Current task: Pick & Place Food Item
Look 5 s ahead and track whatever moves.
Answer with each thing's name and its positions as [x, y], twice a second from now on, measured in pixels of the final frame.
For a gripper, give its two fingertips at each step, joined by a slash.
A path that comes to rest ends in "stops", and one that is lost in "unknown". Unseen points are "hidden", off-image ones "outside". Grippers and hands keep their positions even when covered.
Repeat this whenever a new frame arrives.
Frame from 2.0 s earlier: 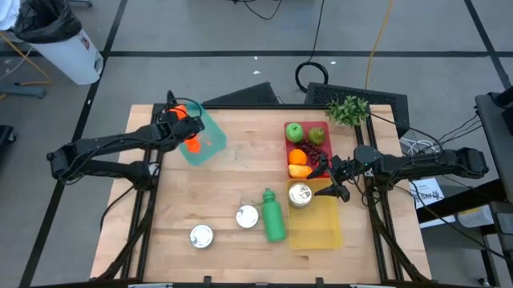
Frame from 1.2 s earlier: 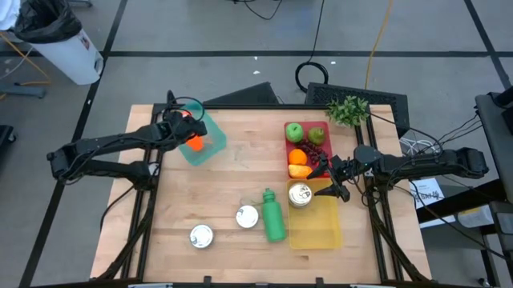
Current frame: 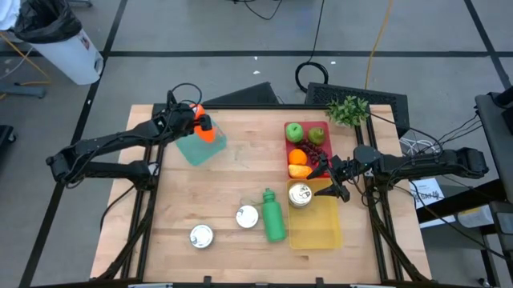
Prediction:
orange bottle: [202, 124] [203, 126] [203, 128] [201, 130] [195, 133] [195, 130] stops
green bottle: [273, 217] [273, 217] [273, 217] [273, 217] [273, 217] [273, 217] [273, 217] [269, 205] [265, 194] [265, 185] [265, 184]
robot's left gripper: [194, 120]/[210, 119] [196, 123]/[212, 120] [200, 128]/[215, 129] [193, 128]/[209, 126] [183, 133]/[200, 130] [207, 131]/[221, 133] [228, 131]/[238, 143] [232, 140]/[241, 151] [235, 145]/[245, 157] [240, 149]/[248, 161] [247, 168]/[255, 184]
robot's right gripper: [314, 193]/[306, 179] [314, 193]/[306, 179] [314, 193]/[306, 179] [314, 193]/[306, 180] [312, 192]/[305, 178] [310, 189]/[304, 175] [291, 213]/[286, 196] [282, 237]/[273, 221] [269, 212]/[267, 196] [281, 191]/[285, 173] [293, 185]/[297, 167]

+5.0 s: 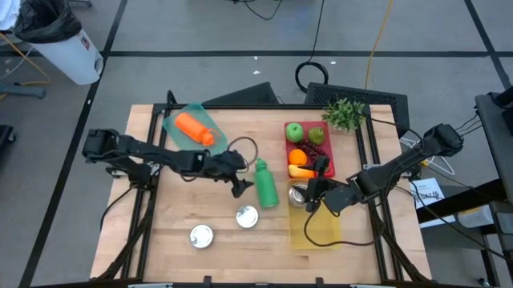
green bottle: [265, 184] [265, 184] [265, 184] [265, 184] [264, 174] [237, 157] [209, 140] [187, 129] [184, 140] stops
robot's left gripper: [247, 168]/[255, 184] [242, 161]/[250, 177] [244, 165]/[249, 180] [248, 172]/[249, 175] [250, 164]/[250, 164] [243, 142]/[243, 142] [210, 124]/[210, 124] [185, 124]/[185, 124] [188, 138]/[189, 138] [183, 138]/[193, 139] [198, 151]/[209, 158]

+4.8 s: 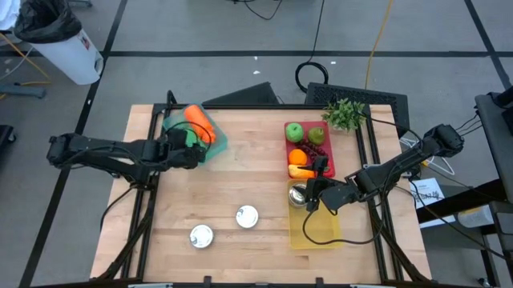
silver tin can: [201, 236] [201, 236] [201, 236] [222, 214] [224, 211] [225, 212] [225, 212] [223, 210] [212, 202] [215, 198] [217, 195]
robot's left gripper: [186, 139]/[200, 143] [216, 200]/[220, 210] [189, 244]/[198, 251] [205, 211]/[214, 217] [218, 207]/[220, 211] [212, 213]/[213, 213] [214, 211]/[214, 211] [212, 212]/[212, 212] [205, 213]/[205, 213] [208, 208]/[208, 208] [213, 202]/[213, 202]

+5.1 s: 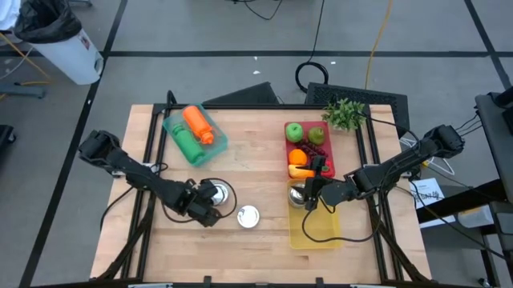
silver tin can: [217, 194] [218, 196] [216, 199] [212, 190] [209, 186] [210, 187] [219, 190] [221, 188] [223, 185] [224, 187] [235, 188]
robot's left gripper: [213, 201]/[213, 201] [212, 206]/[212, 206] [210, 212]/[210, 212] [211, 205]/[211, 205] [216, 194]/[224, 199] [208, 197]/[222, 200] [208, 191]/[222, 195] [211, 186]/[222, 196] [217, 177]/[223, 191] [222, 179]/[225, 195] [223, 187]/[224, 194]

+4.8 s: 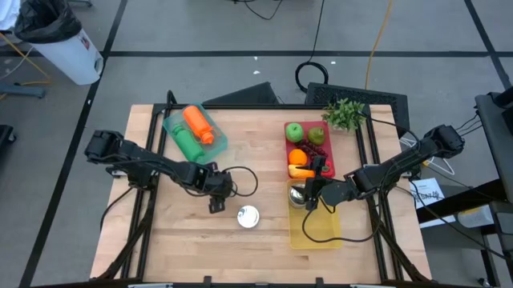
silver tin can: [224, 188] [252, 189] [283, 198] [305, 215] [304, 222] [302, 216] [301, 212] [301, 212] [301, 215] [302, 216] [312, 221]
robot's left gripper: [222, 184]/[224, 196] [237, 183]/[237, 191] [288, 190]/[284, 196] [308, 222]/[303, 226] [312, 216]/[304, 225] [311, 206]/[306, 218] [300, 200]/[296, 214] [307, 202]/[303, 218] [297, 208]/[292, 226] [295, 207]/[290, 224] [291, 204]/[288, 220]
robot's right gripper: [292, 185]/[295, 168] [299, 180]/[303, 163] [308, 175]/[313, 157] [308, 175]/[312, 157] [307, 175]/[312, 157] [307, 182]/[309, 164] [312, 210]/[310, 191] [307, 224]/[305, 206] [307, 225]/[305, 211] [307, 223]/[307, 222] [313, 229]/[313, 229]

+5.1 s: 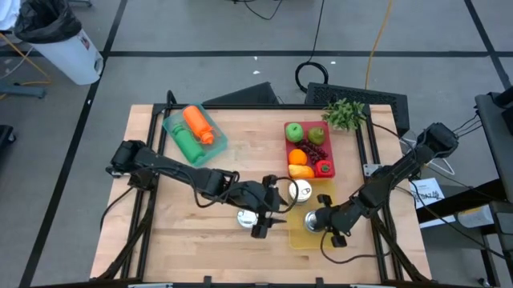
robot's left gripper: [289, 206]/[287, 222] [259, 221]/[257, 235] [244, 215]/[245, 221] [237, 215]/[237, 215] [240, 218]/[240, 218] [237, 217]/[237, 217] [237, 216]/[237, 216] [236, 215]/[236, 215] [237, 217]/[237, 217] [235, 217]/[235, 217] [229, 217]/[229, 217]

